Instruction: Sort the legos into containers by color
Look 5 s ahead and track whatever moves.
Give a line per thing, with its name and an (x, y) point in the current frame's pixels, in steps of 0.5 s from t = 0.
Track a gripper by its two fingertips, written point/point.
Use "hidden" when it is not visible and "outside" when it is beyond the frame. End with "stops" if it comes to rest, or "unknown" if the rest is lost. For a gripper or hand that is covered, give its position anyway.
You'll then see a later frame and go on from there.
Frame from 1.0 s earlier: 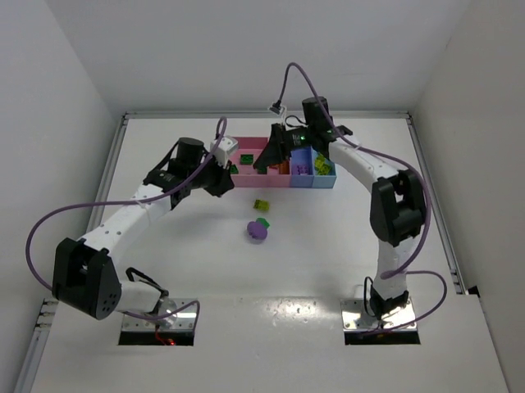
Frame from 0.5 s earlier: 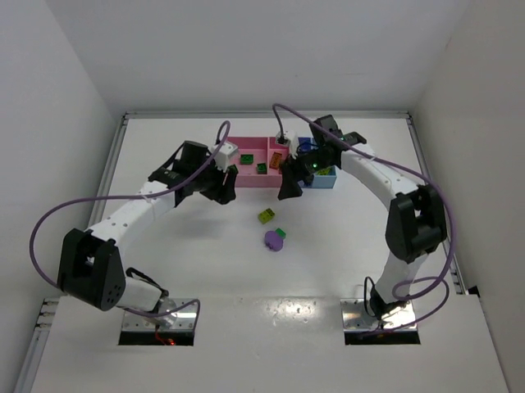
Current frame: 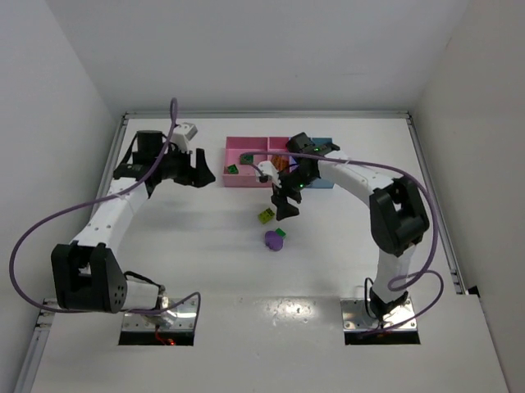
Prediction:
lime green lego brick: (266, 215) (266, 215) (266, 215) (278, 188) (303, 150) (319, 156) (319, 158) stops
robot's left gripper: (198, 173)/(215, 178) (188, 173)/(205, 176) (189, 176)/(205, 178) (192, 176)/(207, 178) (211, 165)/(226, 170) (227, 167)/(242, 175) (250, 189)/(263, 201) (264, 220)/(278, 234) (268, 221)/(283, 234) (276, 230)/(290, 243) (276, 233)/(283, 239)
robot's right gripper: (277, 219)/(274, 200) (272, 225)/(264, 207) (269, 219)/(264, 209) (274, 209)/(272, 202) (310, 150)/(315, 145) (320, 157)/(326, 154) (320, 166)/(337, 158) (327, 155)/(346, 147) (338, 165)/(359, 159) (341, 166)/(362, 160) (342, 169)/(362, 163)

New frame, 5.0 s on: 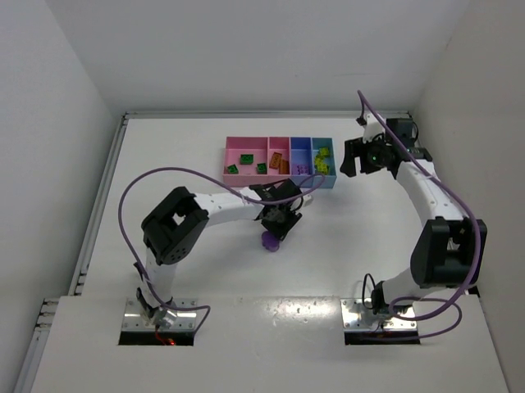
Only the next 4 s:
rounded purple lego piece: (271, 241) (254, 202) (243, 164) (241, 163) (239, 163) (245, 162) (266, 158) (288, 153) (300, 151)
robot's left gripper: (276, 233)/(283, 239) (248, 172)/(257, 173) (232, 151)/(241, 147) (234, 155)/(242, 150) (235, 151)/(243, 147) (230, 144)/(238, 139) (229, 139)/(237, 135) (235, 142)/(243, 139) (235, 143)/(256, 139)
robot's right gripper: (342, 169)/(362, 163) (316, 179)/(330, 177) (261, 170)/(274, 164) (247, 162)/(262, 154) (240, 164)/(247, 161) (250, 174)/(254, 171) (307, 154)/(313, 153) (300, 150)/(314, 149) (301, 144)/(320, 141)

